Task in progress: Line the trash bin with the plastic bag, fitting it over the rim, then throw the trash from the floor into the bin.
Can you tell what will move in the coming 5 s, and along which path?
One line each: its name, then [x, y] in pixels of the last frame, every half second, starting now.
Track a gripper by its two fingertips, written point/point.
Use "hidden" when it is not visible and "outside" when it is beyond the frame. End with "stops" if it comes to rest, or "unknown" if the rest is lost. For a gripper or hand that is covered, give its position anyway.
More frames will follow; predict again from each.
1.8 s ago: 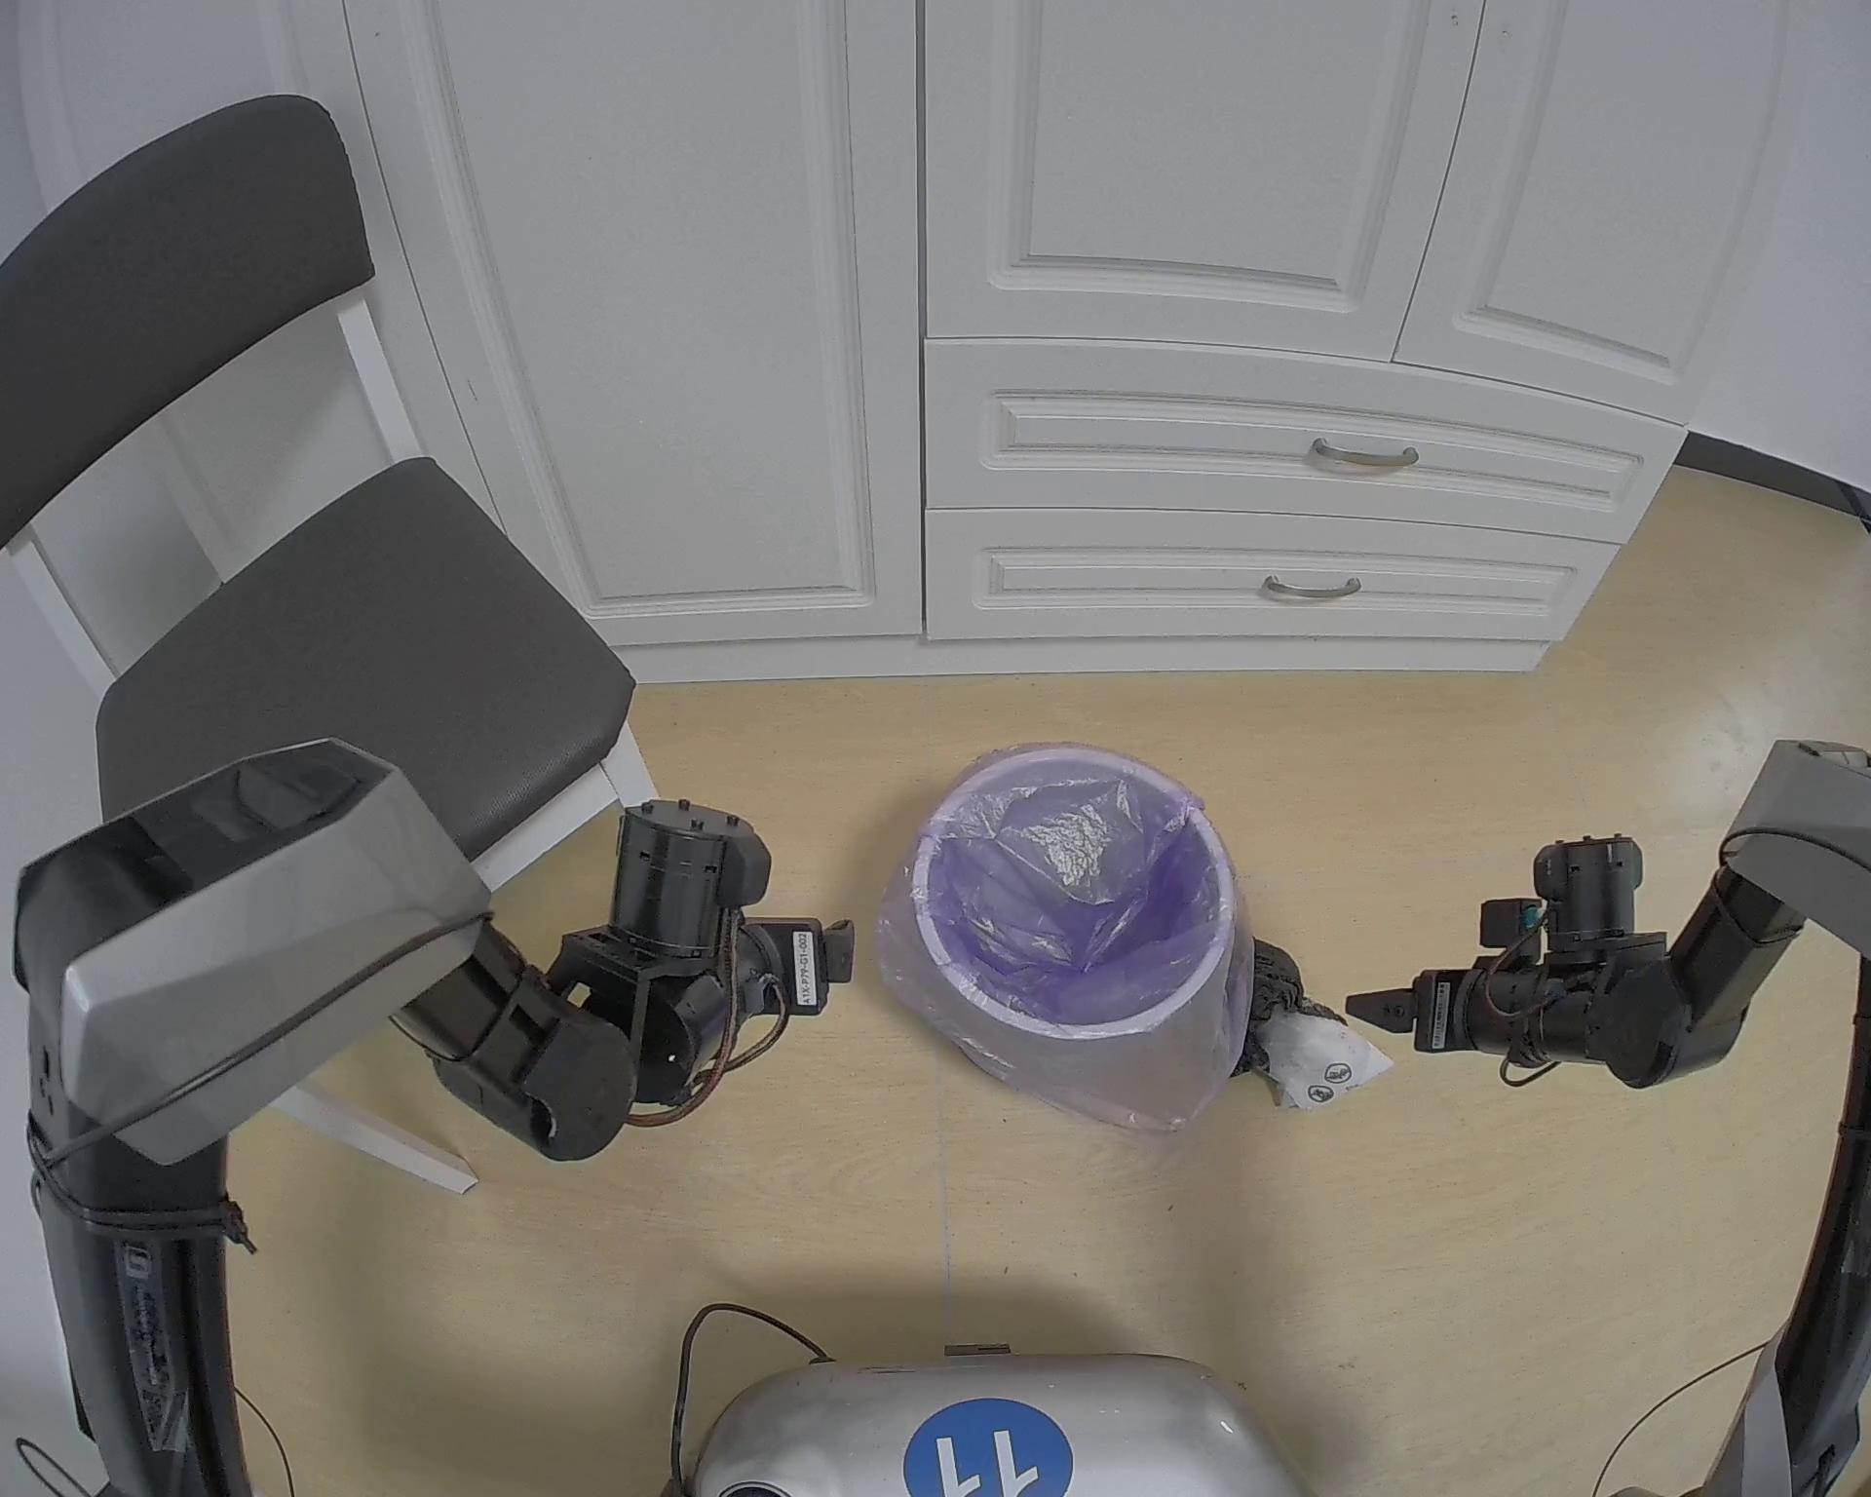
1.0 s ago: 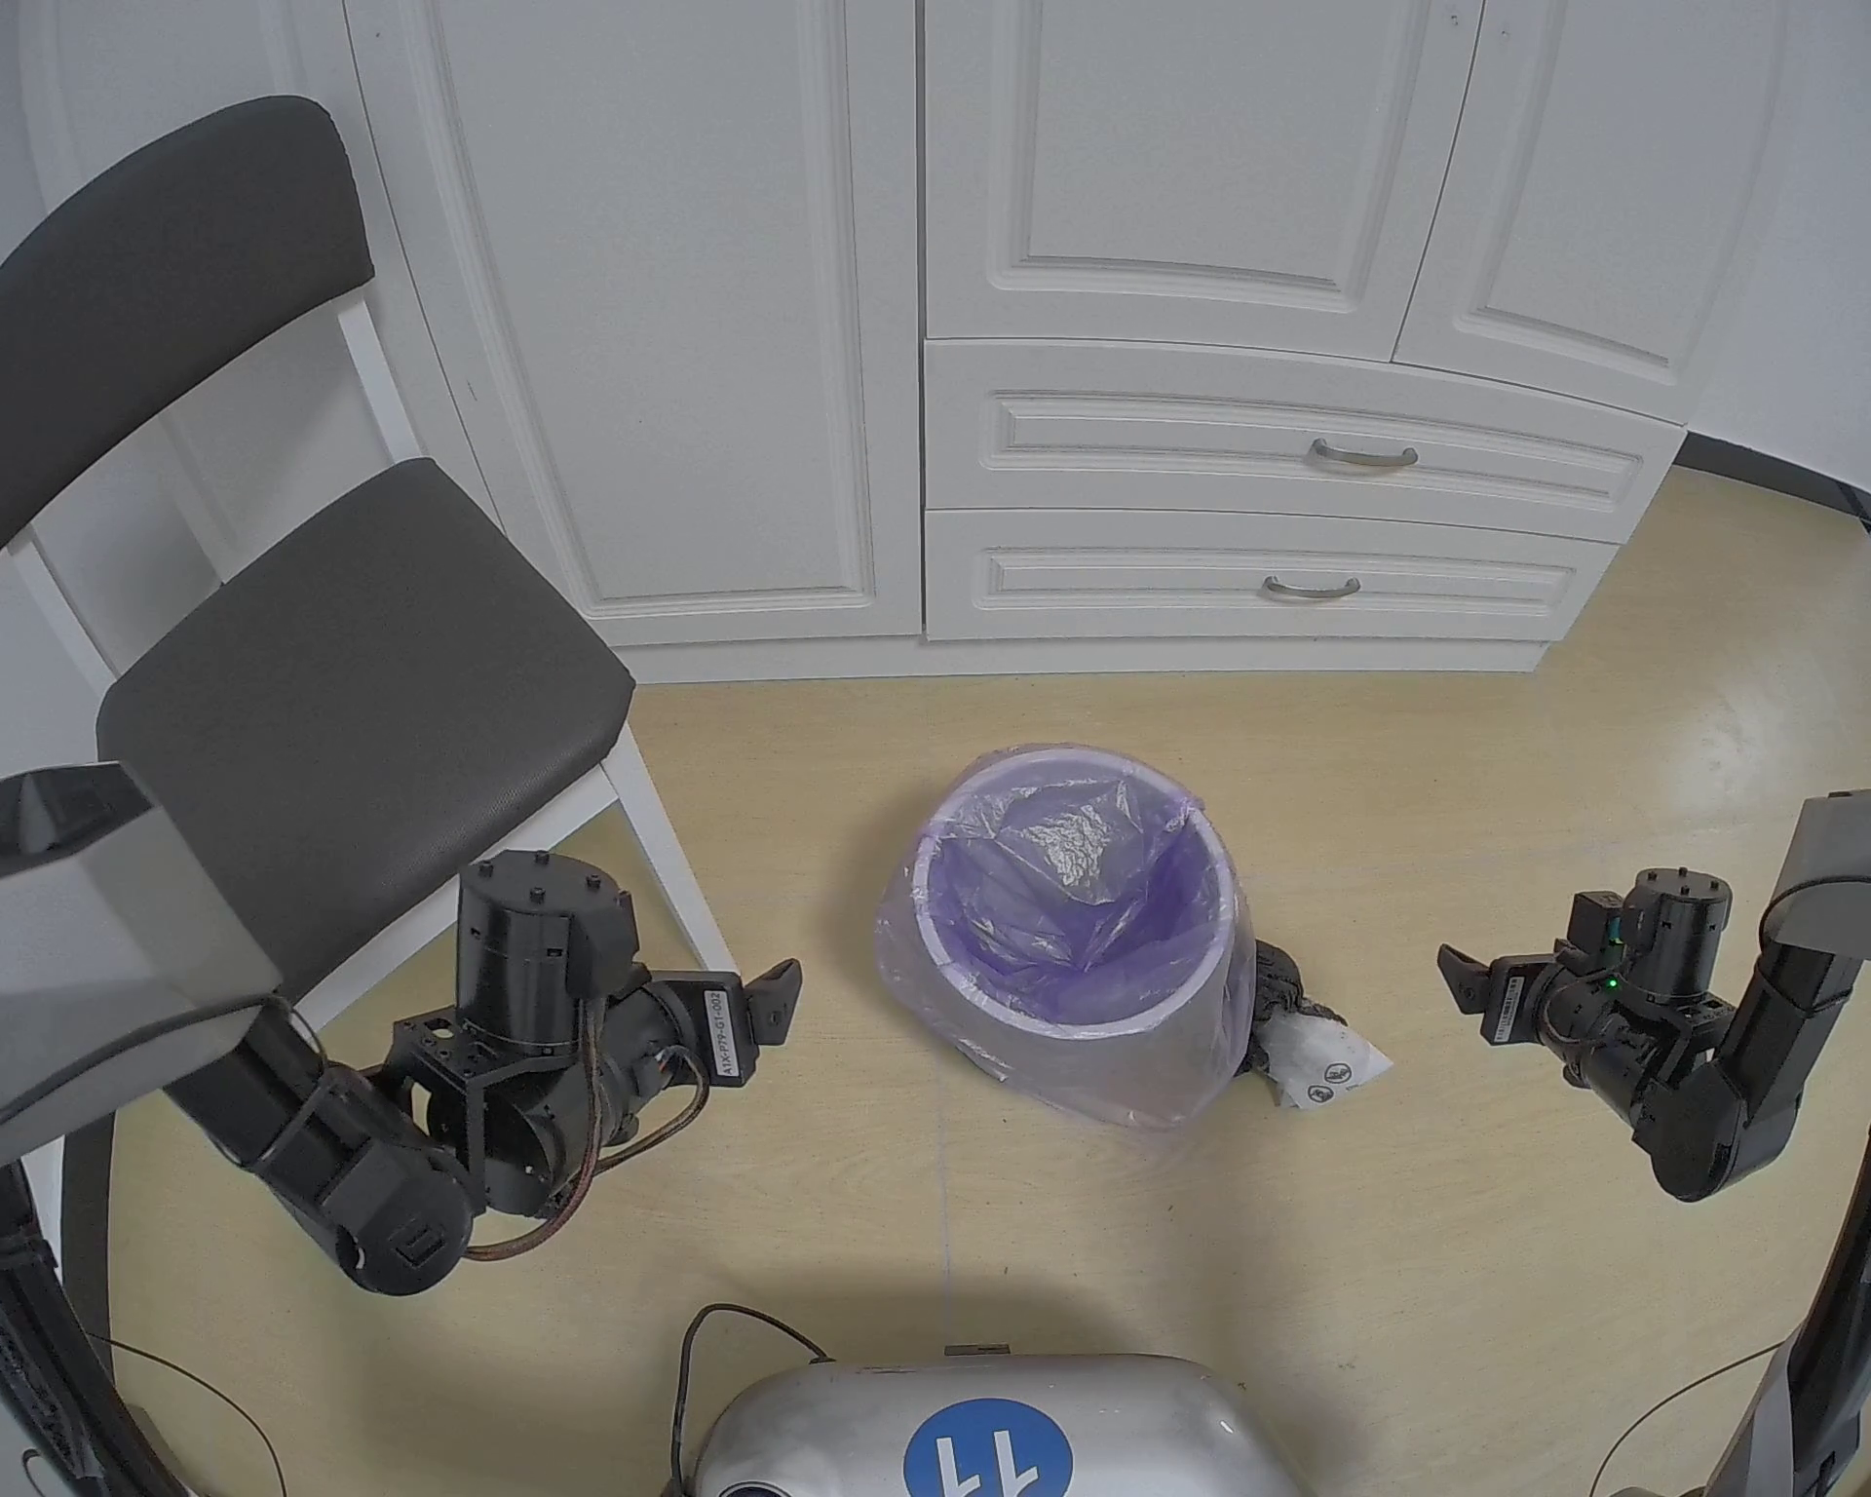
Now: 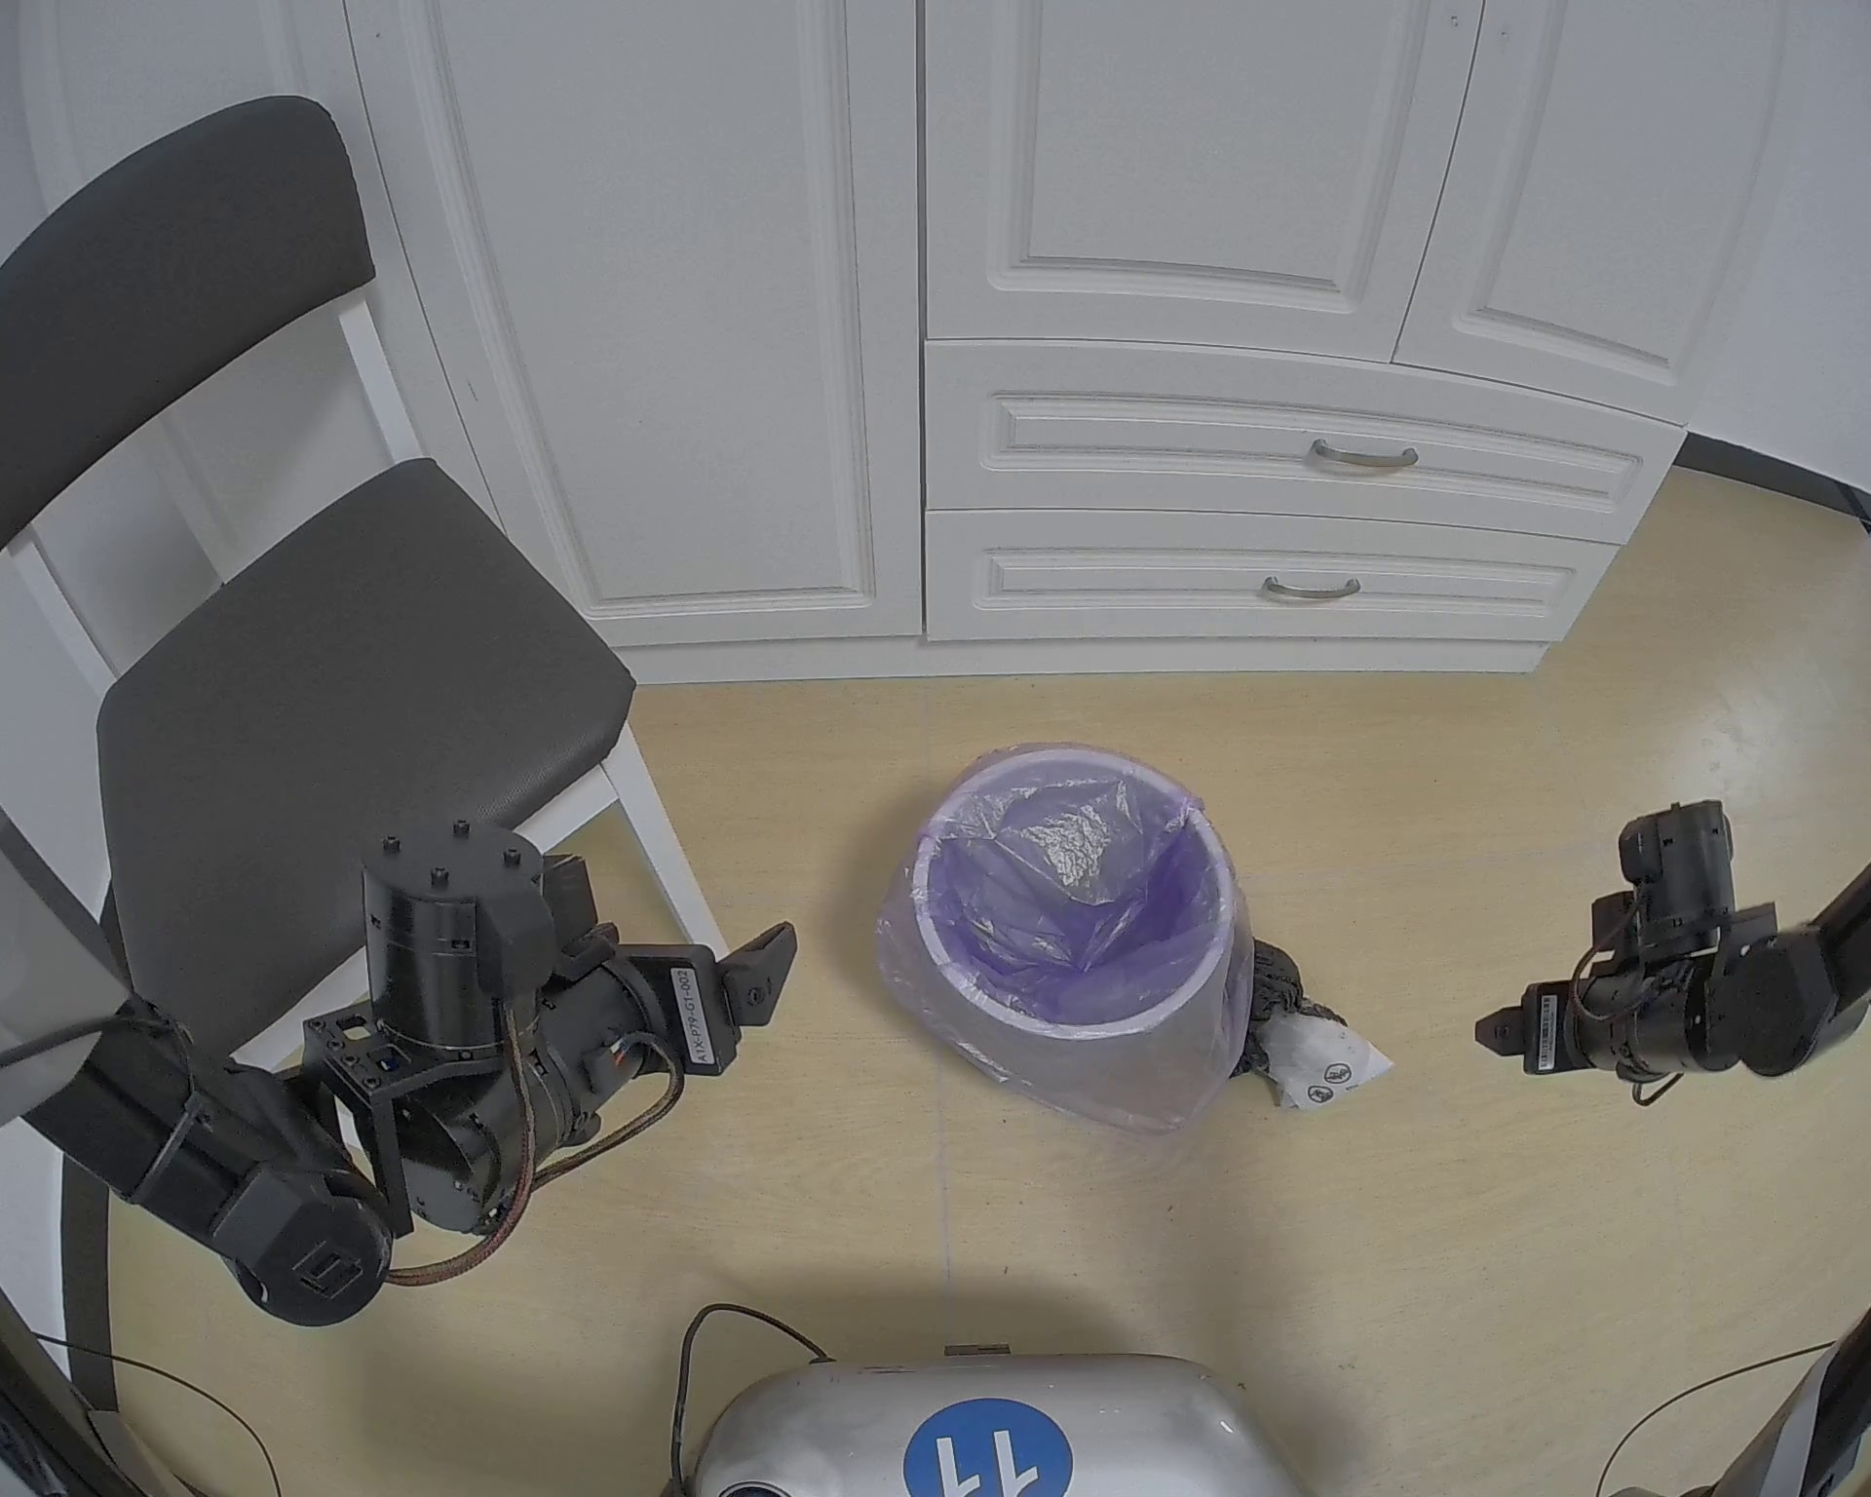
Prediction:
crumpled black and white trash: [1298, 1032] [1298, 1032] [1298, 1032] [1297, 1033] [1296, 1034] [1295, 1038] [1299, 1039] [1315, 1026] [1339, 993] [1367, 944] [1393, 912]
robot's left gripper: [616, 943]/[783, 943] [605, 932]/[775, 932] [598, 923]/[770, 922] [599, 924]/[771, 923] [603, 922]/[776, 922] [604, 917]/[777, 916] [606, 918]/[780, 918] [604, 915]/[777, 914] [592, 907]/[767, 905] [572, 884]/[749, 879] [560, 876]/[740, 872]
robot's right gripper: [1487, 1031]/[1604, 1017] [1448, 862]/[1563, 868] [1353, 914]/[1455, 923] [1280, 981]/[1371, 984] [1258, 1020]/[1347, 1019] [1248, 1067]/[1337, 1059] [1292, 1068]/[1299, 1068] [1318, 1059]/[1325, 1059] [1344, 1025]/[1351, 1027] [1365, 968]/[1371, 972] [1387, 930]/[1392, 935]

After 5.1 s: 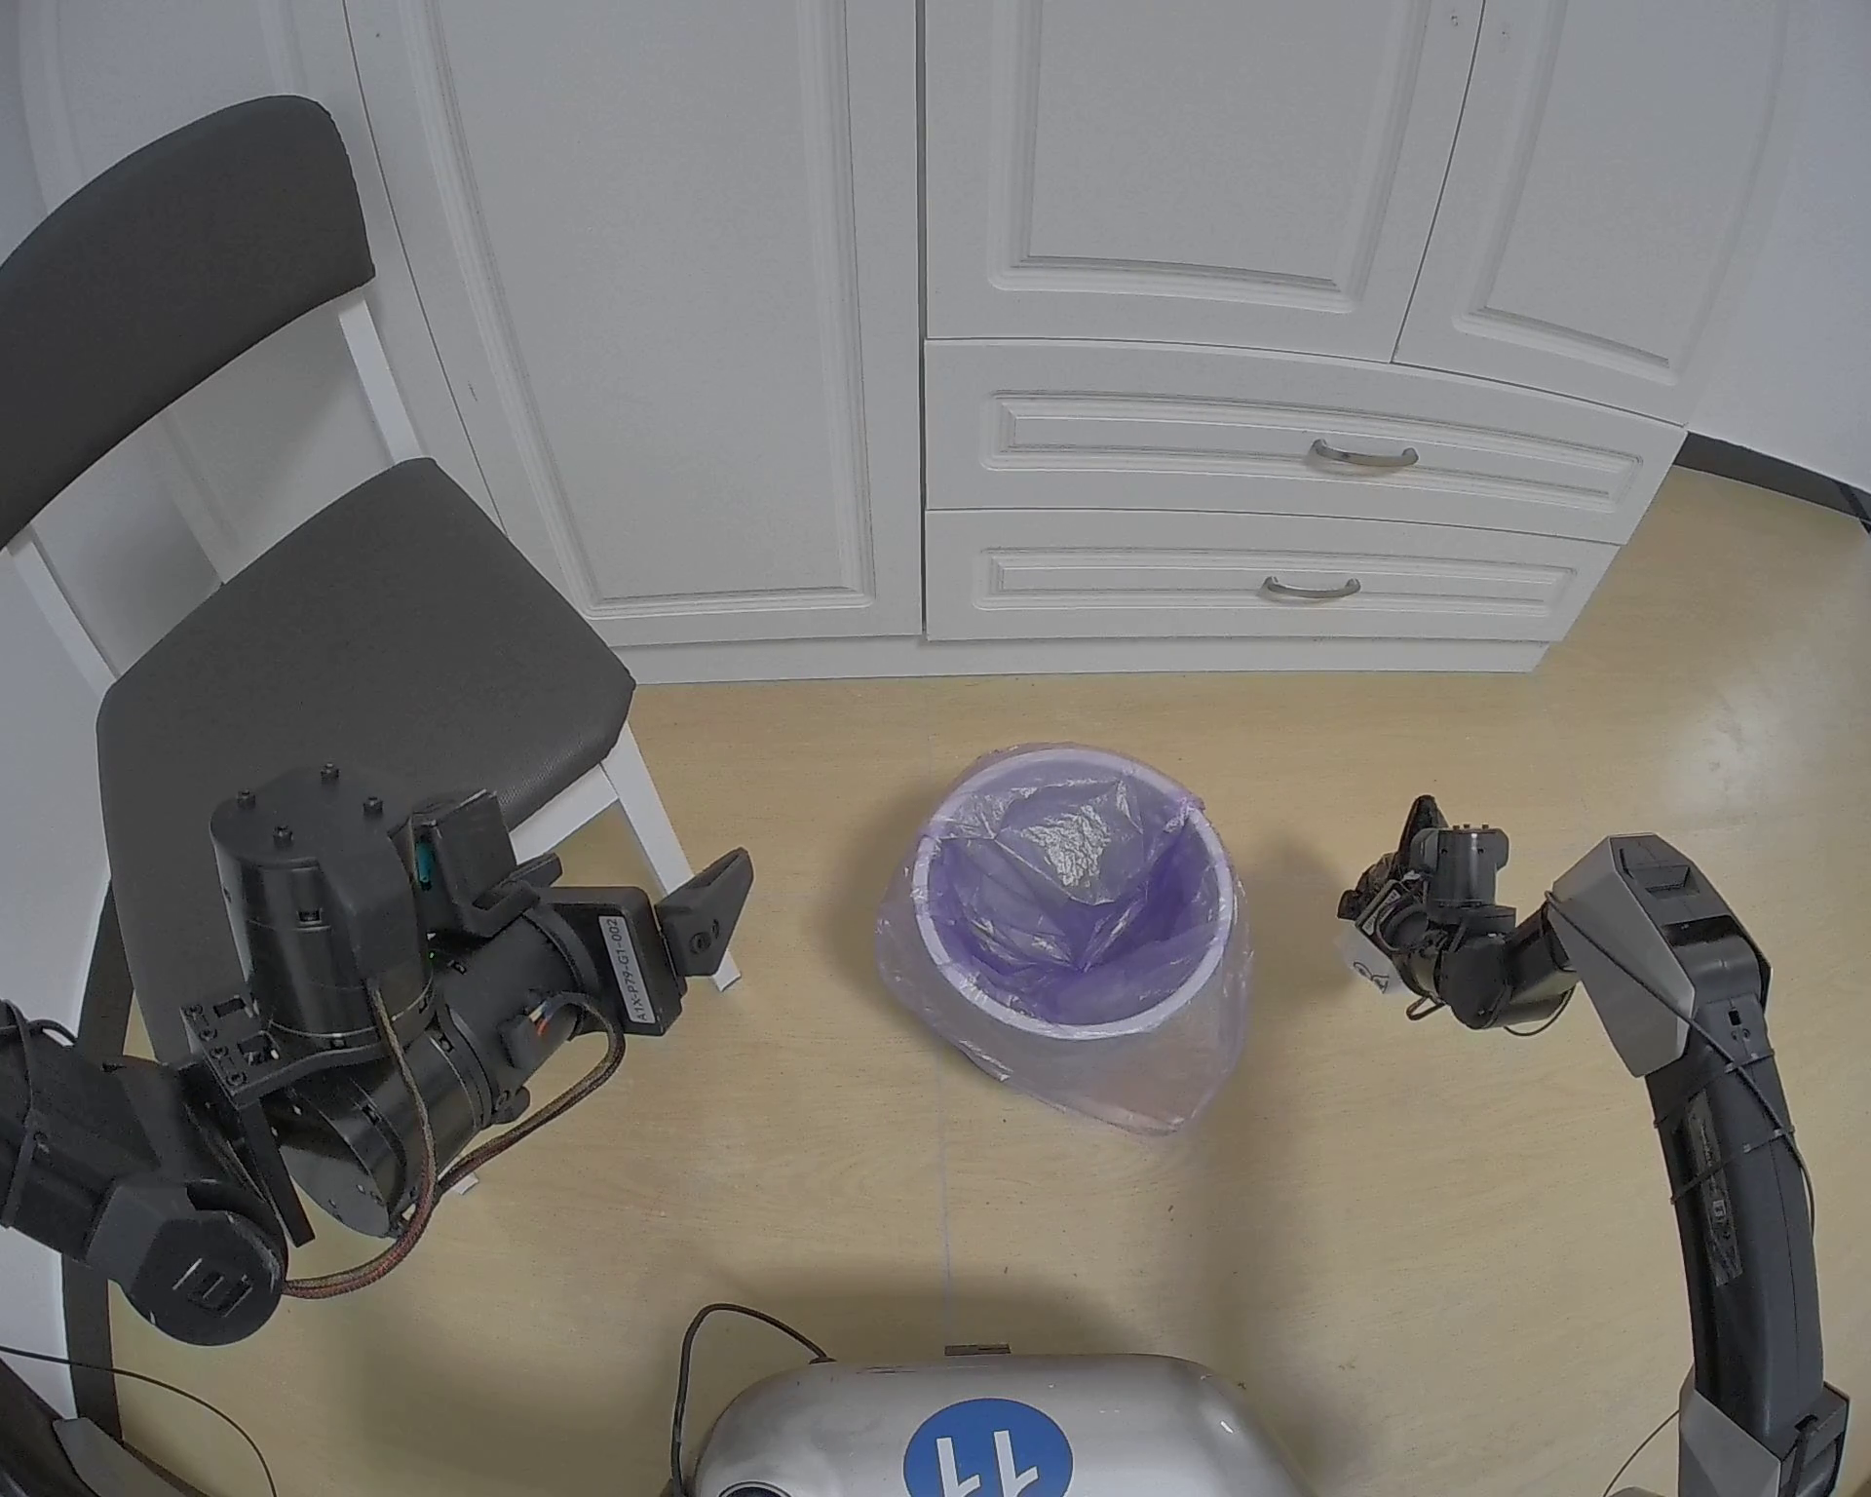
crumpled black and white trash: [1397, 906] [1380, 927] [1424, 920] [1458, 876] [1472, 779] [1416, 738] [1344, 714] [1292, 725] [1254, 758] [1231, 778] [1234, 774]
purple plastic bag: [1067, 933] [1067, 933] [1067, 933] [1067, 933] [1067, 933] [1067, 933] [1067, 933] [1067, 933] [1067, 933] [1068, 950] [1070, 983]
white round trash bin: [1070, 912] [1070, 912] [1070, 912] [1070, 912] [1070, 912] [1070, 912] [1070, 912] [1070, 912] [1070, 912] [1071, 930] [1073, 963]
robot's left gripper: [560, 875]/[740, 872] [558, 873]/[740, 872] [545, 860]/[730, 861] [543, 854]/[730, 856] [540, 847]/[728, 848] [540, 843]/[727, 845] [539, 838]/[726, 837] [530, 843]/[720, 850] [540, 789]/[723, 796] [552, 798]/[733, 807] [554, 776]/[732, 781]
robot's right gripper: [1389, 928]/[1394, 934] [1372, 956]/[1378, 961] [1418, 967]/[1426, 969] [1449, 926]/[1458, 928] [1463, 836]/[1472, 837] [1397, 780]/[1408, 782] [1304, 744]/[1315, 747] [1241, 807]/[1253, 809] [1205, 845]/[1217, 847] stops

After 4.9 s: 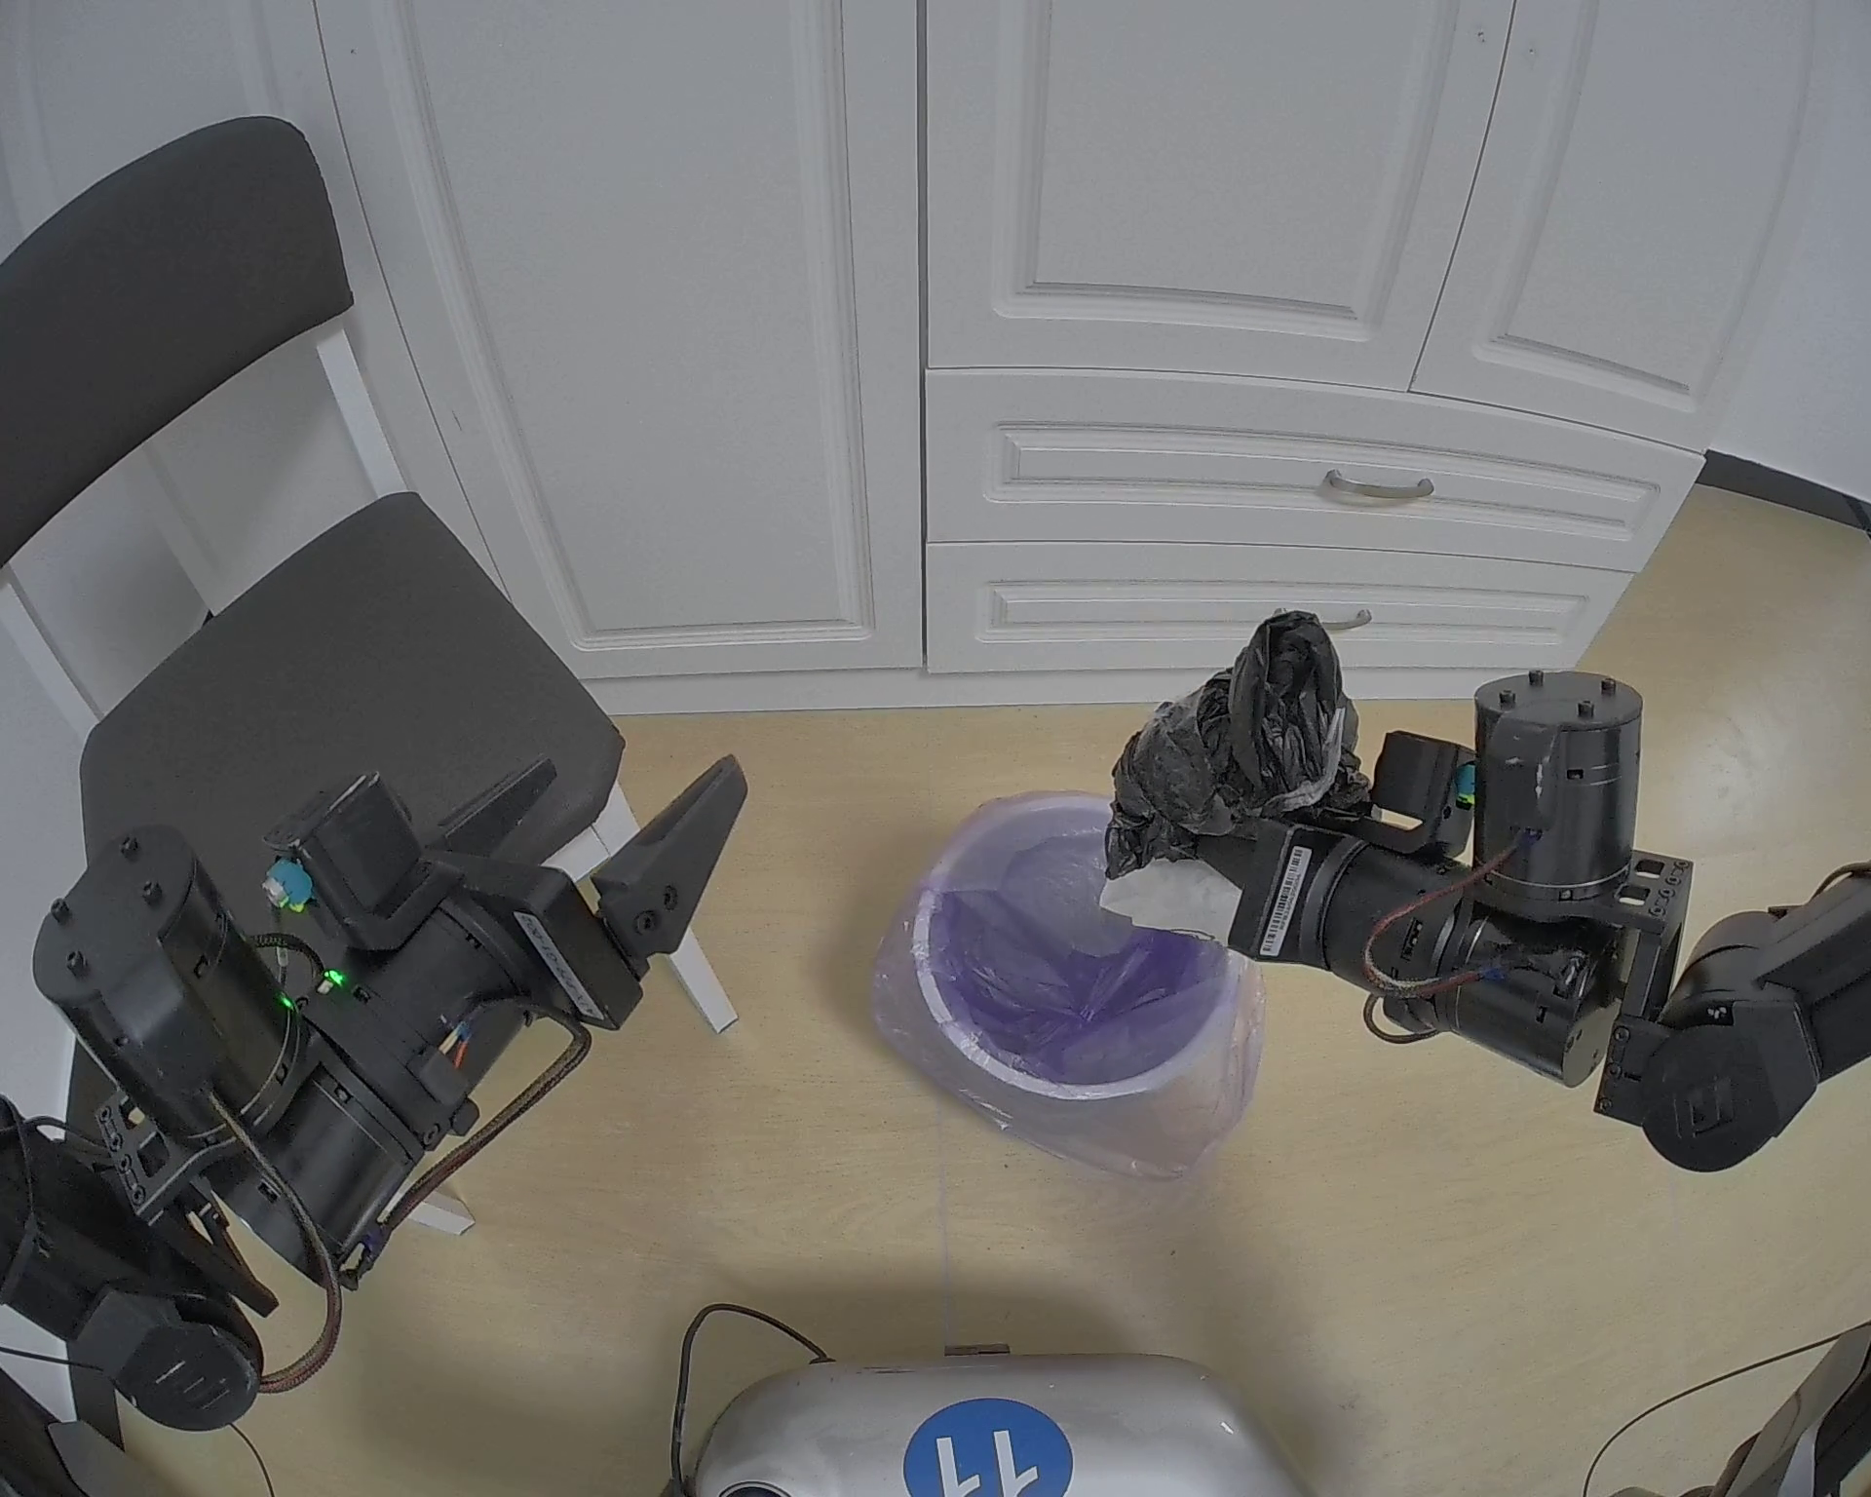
crumpled black and white trash: [1231, 778] [1245, 757] [1202, 687] [1190, 704] [1178, 720] [1166, 737] [1132, 802] [1112, 865] [1138, 917] [1126, 943] [1114, 968]
robot's left gripper: [553, 778]/[733, 783] [551, 784]/[740, 814] [540, 887]/[721, 930] [566, 981]/[740, 1021] [559, 968]/[729, 1009] stops
robot's right gripper: [1208, 845]/[1220, 847] [1226, 823]/[1237, 825] [1189, 763]/[1201, 764] [1185, 701]/[1197, 703] [1190, 767]/[1202, 769] [1160, 780]/[1171, 782] [1113, 827]/[1123, 828] [1101, 899]/[1111, 900] [1155, 946]/[1165, 947] [1178, 960]/[1188, 961] [1124, 1006]/[1134, 1005]

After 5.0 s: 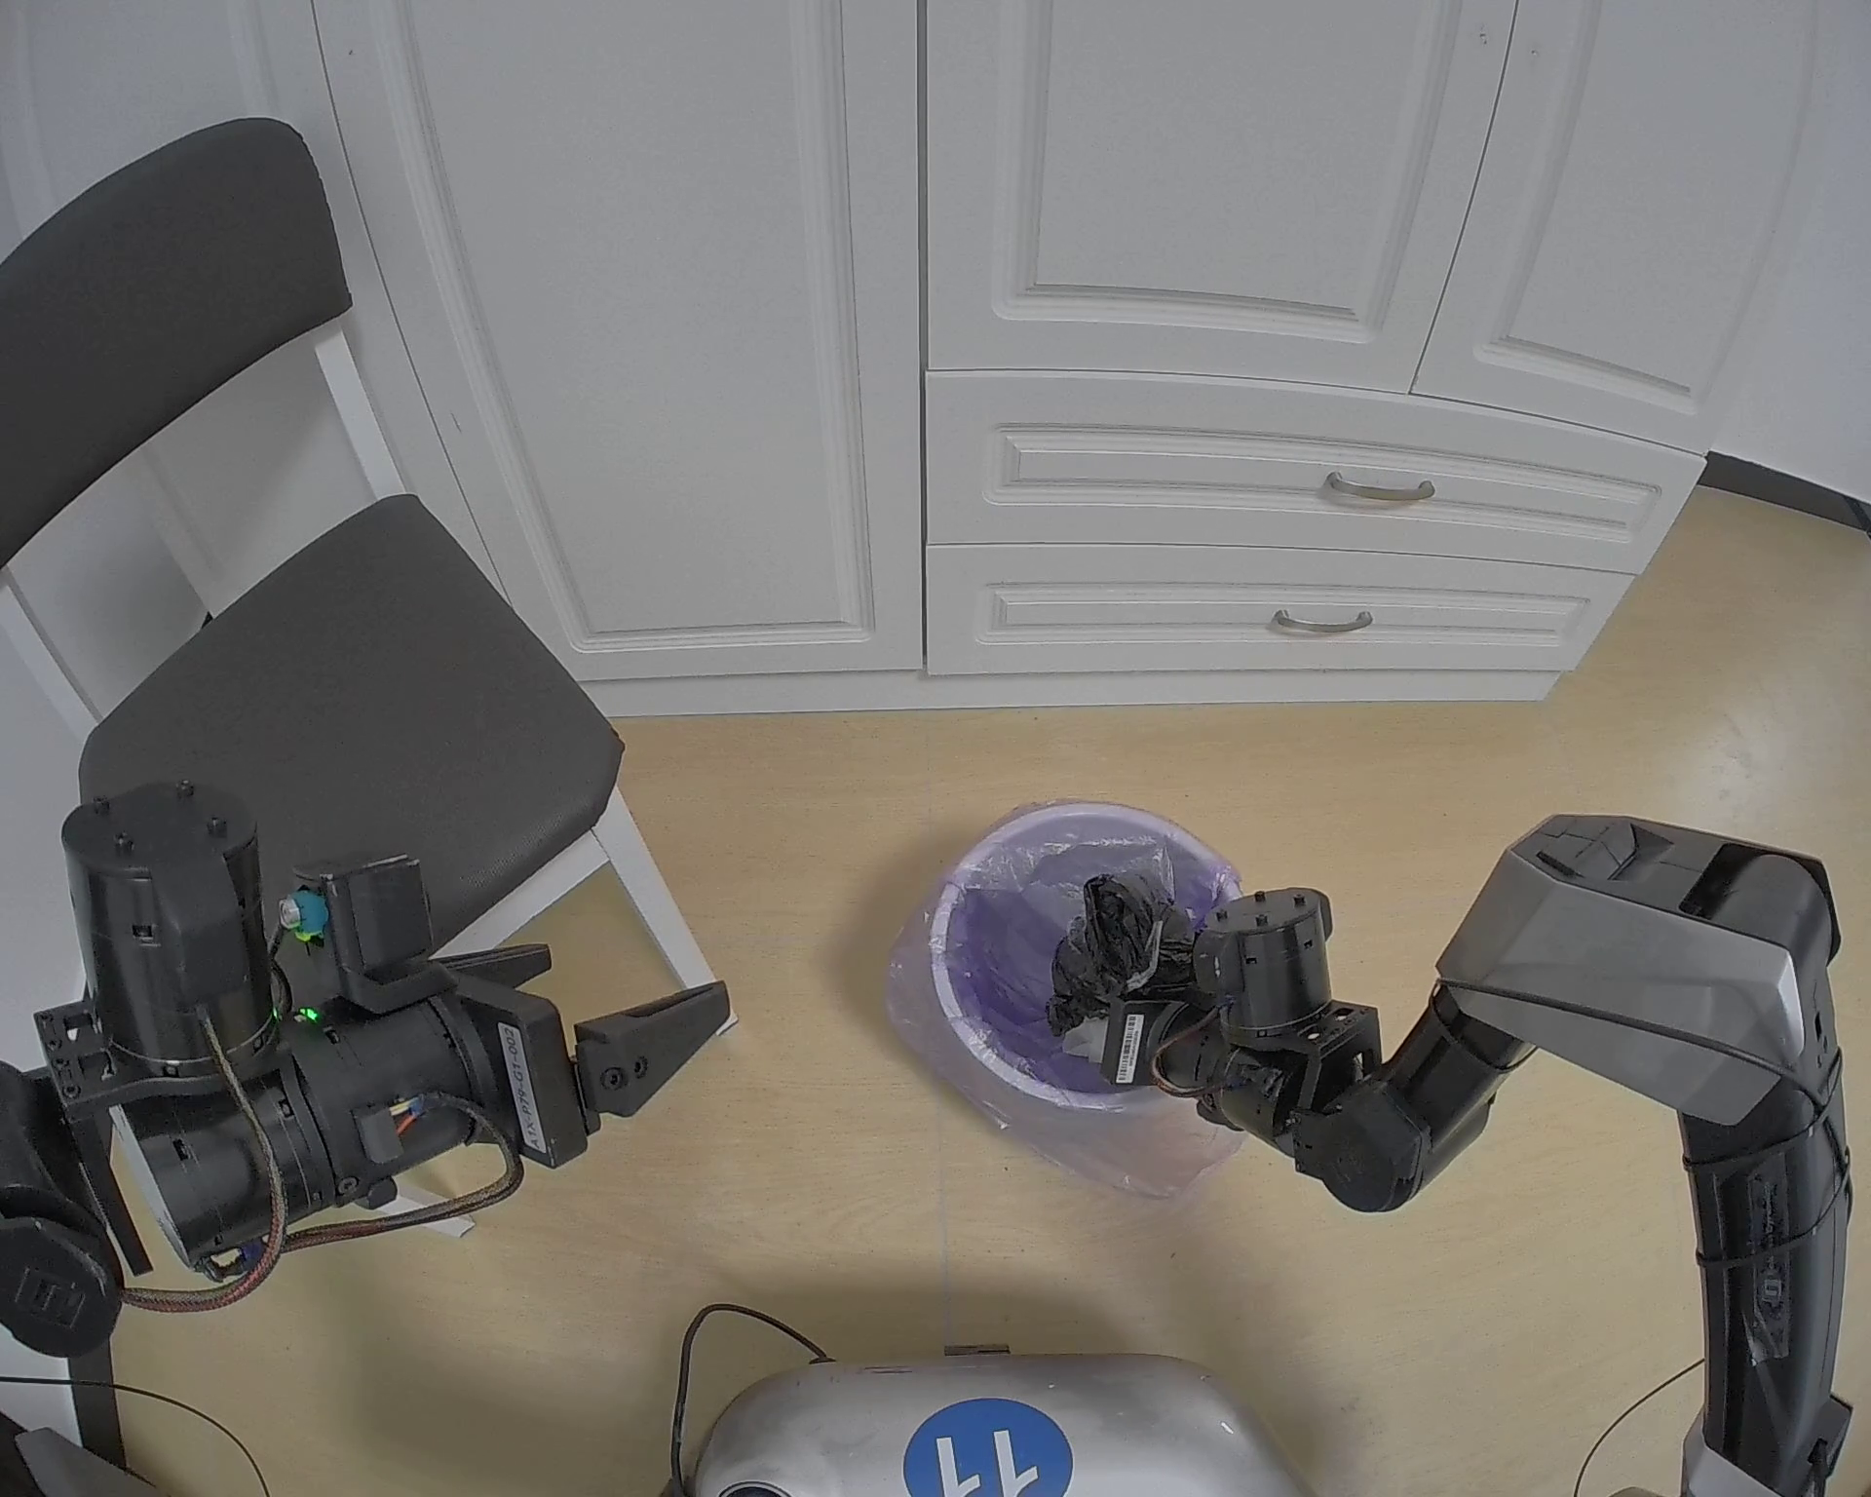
crumpled black and white trash: [1114, 968] [1117, 907] [1113, 878] [1099, 910] [1097, 934] [1103, 915] [1092, 902] [1093, 886] [1088, 893] [1079, 920] [1070, 953]
robot's right gripper: [1124, 1006]/[1134, 1005] [1120, 976]/[1130, 976] [1105, 906]/[1114, 908] [1093, 955]/[1103, 957] [1089, 982]/[1098, 984] [1095, 962]/[1105, 965] [1086, 954]/[1095, 958] [1083, 925]/[1091, 929] [1086, 942]/[1095, 945] [1035, 928]/[1137, 968] [1036, 913]/[1141, 955]

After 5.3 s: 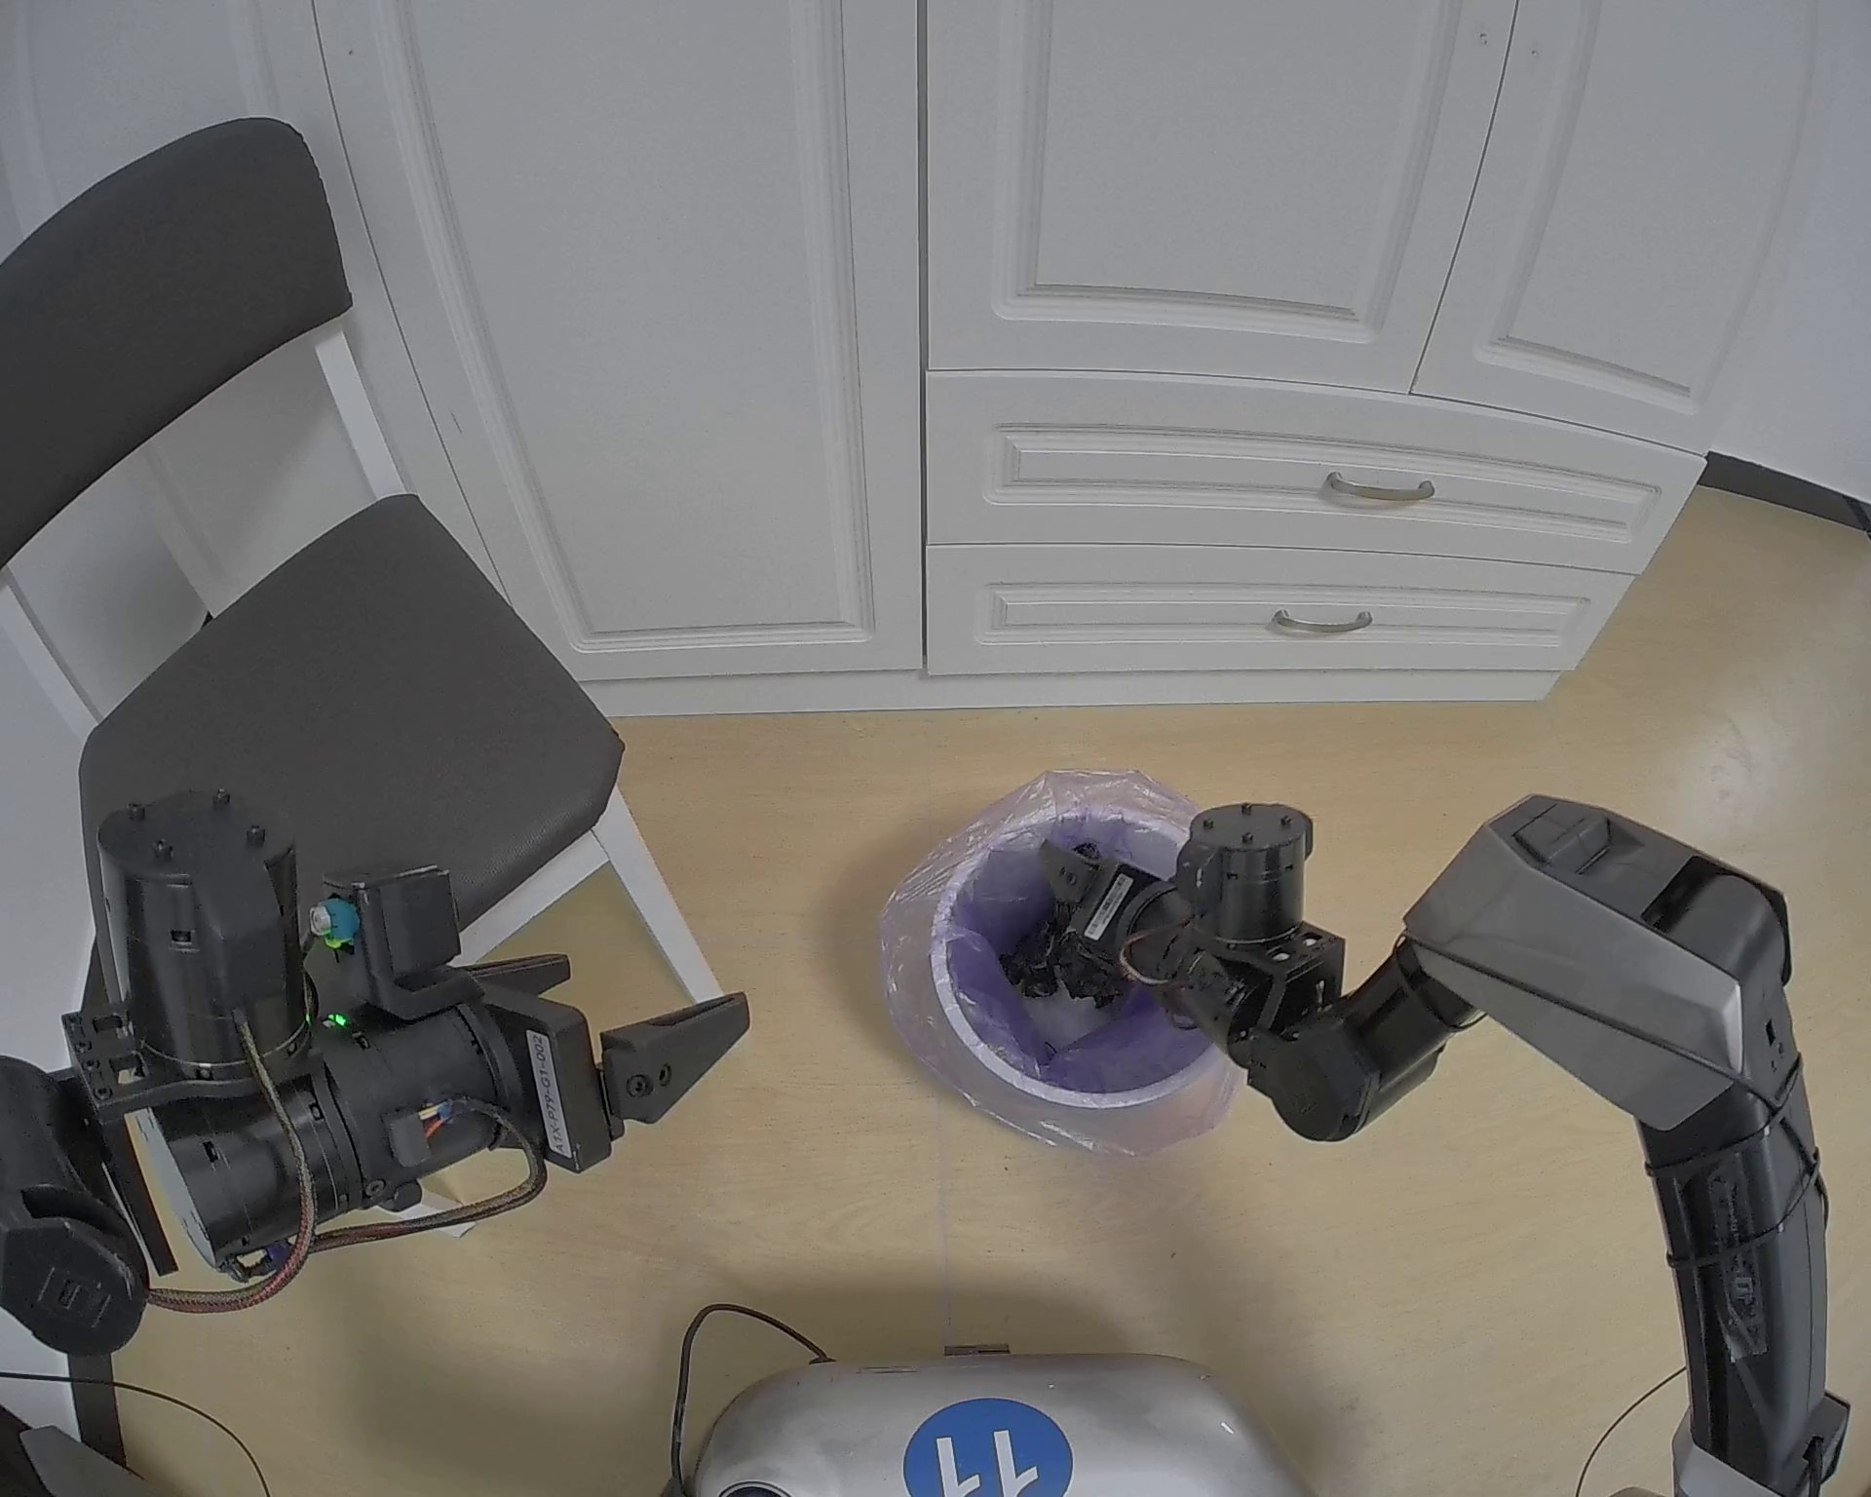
robot's left gripper: [569, 977]/[739, 1016] [549, 963]/[723, 993] [469, 934]/[651, 956] [296, 832]/[474, 864] [26, 742]/[173, 762] outside outside outside outside outside outside/[53, 1210]
robot's right gripper: [1053, 850]/[1160, 898] [1175, 799]/[1285, 838] [1291, 836]/[1409, 851] [1449, 796]/[1565, 812] [1699, 741]/[1787, 759] outside outside outside outside outside outside

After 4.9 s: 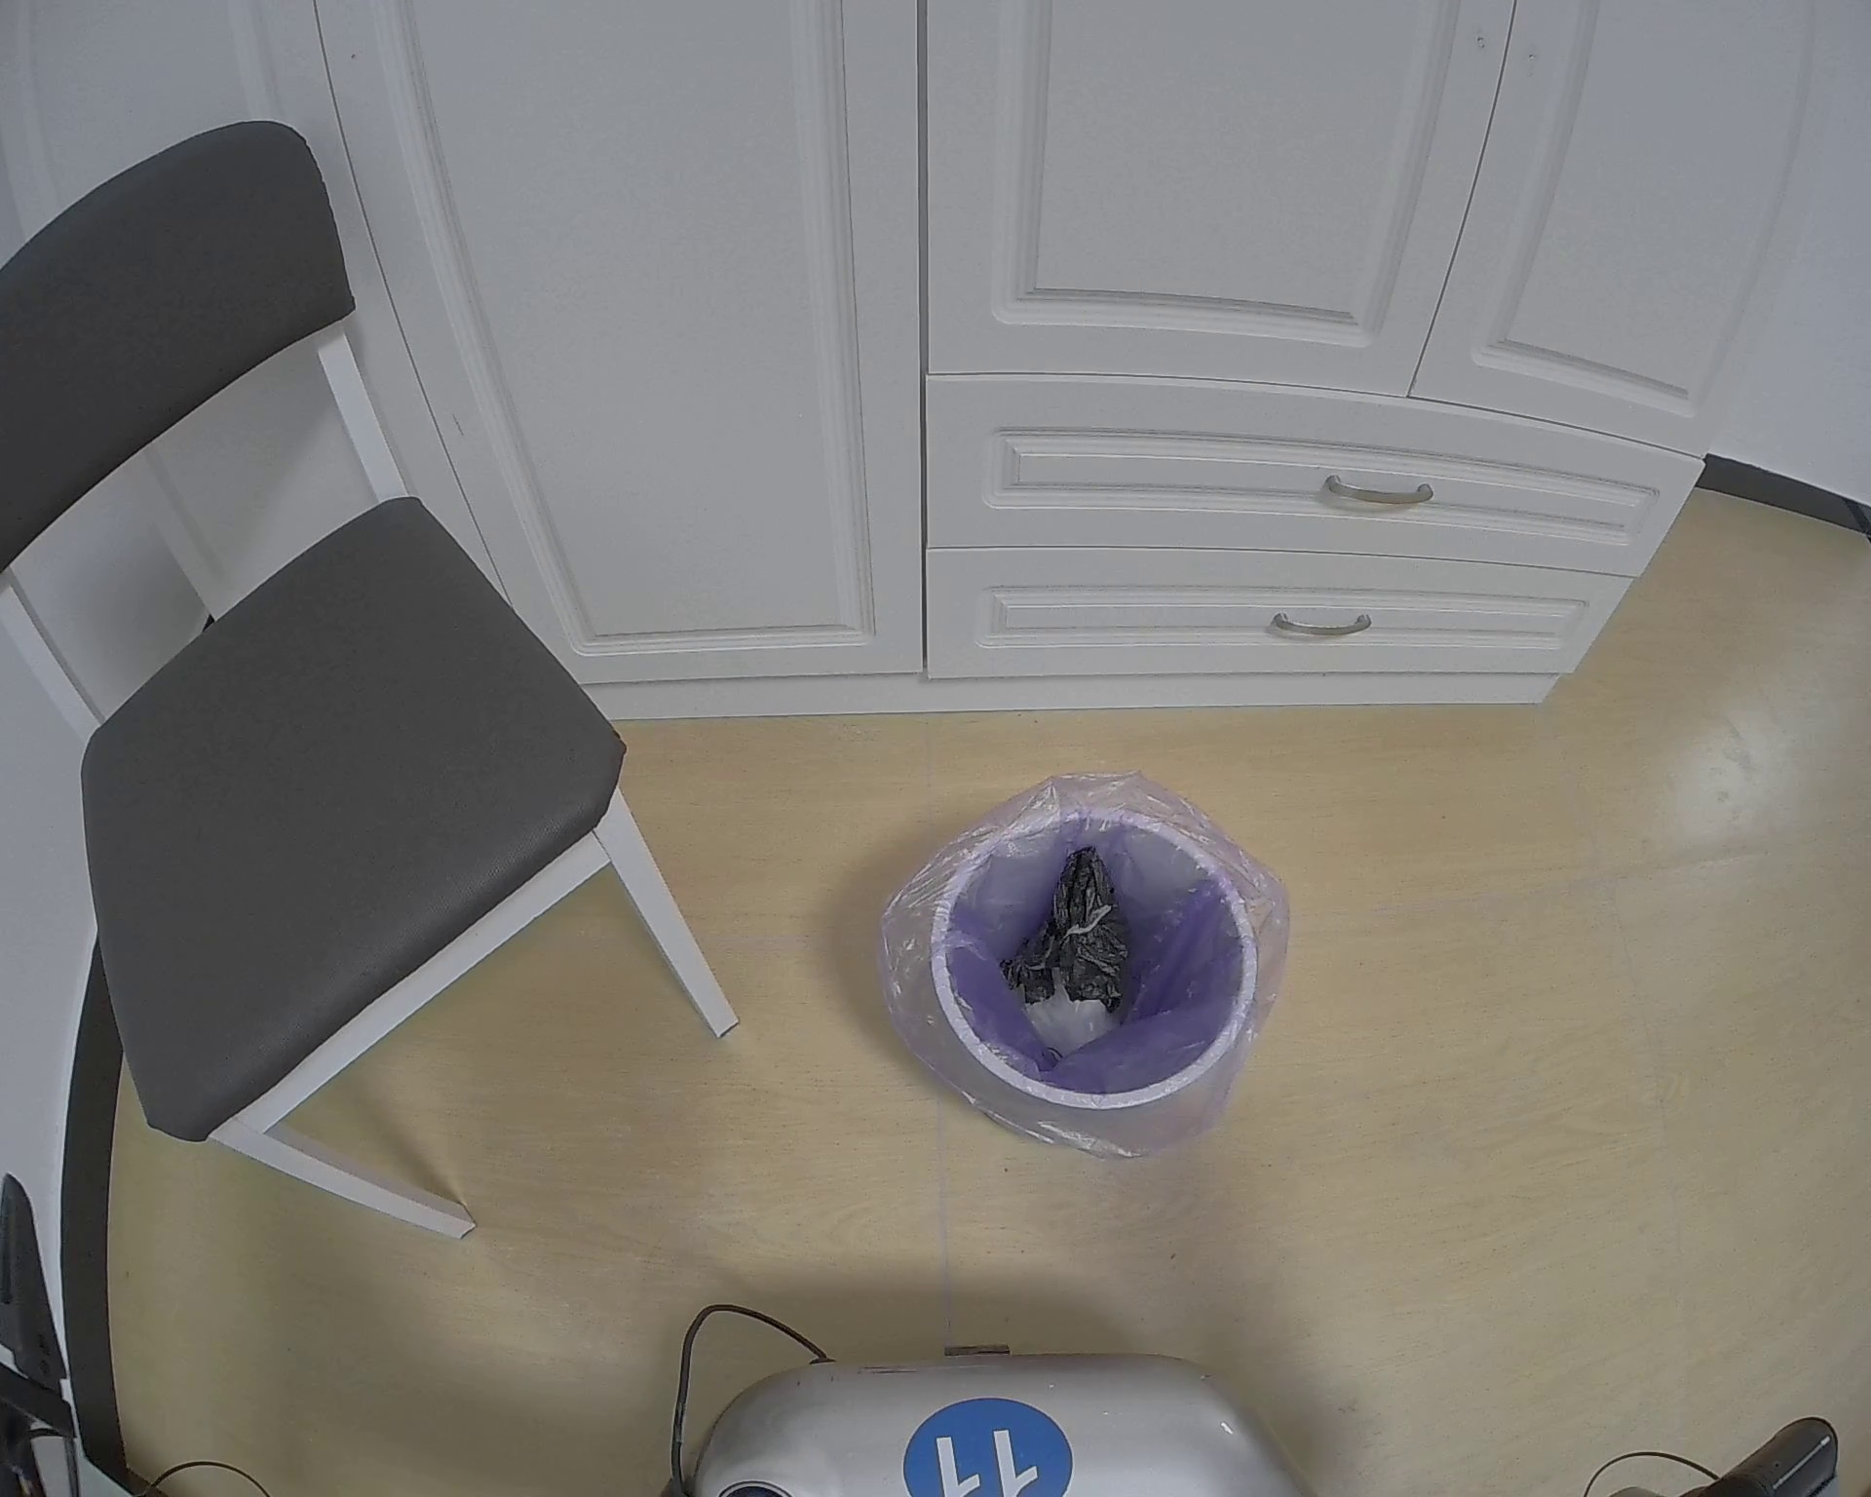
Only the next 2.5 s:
robot's left gripper: outside/[17, 1187] [30, 1233]/[159, 1281] [88, 1266]/[222, 1332] stops
robot's right gripper: outside [1845, 1172]/outside [1800, 1212]/outside [1759, 1254]/[1862, 1184] [1757, 1256]/[1854, 1198] [1744, 1271]/[1844, 1207]

